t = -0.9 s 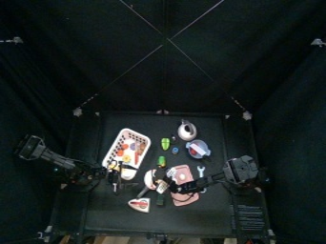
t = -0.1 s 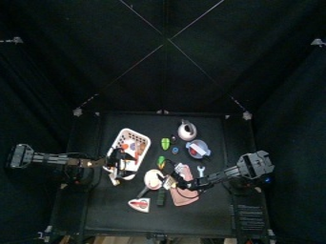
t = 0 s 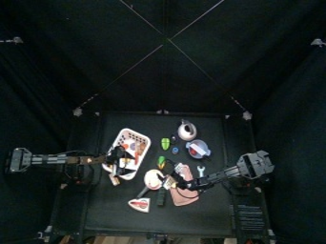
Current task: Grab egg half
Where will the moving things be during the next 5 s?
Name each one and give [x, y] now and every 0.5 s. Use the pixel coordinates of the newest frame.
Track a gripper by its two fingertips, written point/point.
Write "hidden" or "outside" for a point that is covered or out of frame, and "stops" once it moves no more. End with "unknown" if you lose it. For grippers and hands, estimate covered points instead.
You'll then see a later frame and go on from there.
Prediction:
left gripper: [135, 171]/[134, 158] [129, 168]/[130, 156] [128, 167]/[128, 155] [120, 165]/[129, 160] [122, 170]/[130, 161] [125, 172]/[131, 164] [126, 172]/[131, 164] [127, 173]/[132, 164] [128, 172]/[132, 164] [128, 171]/[131, 164] [127, 169]/[130, 164]

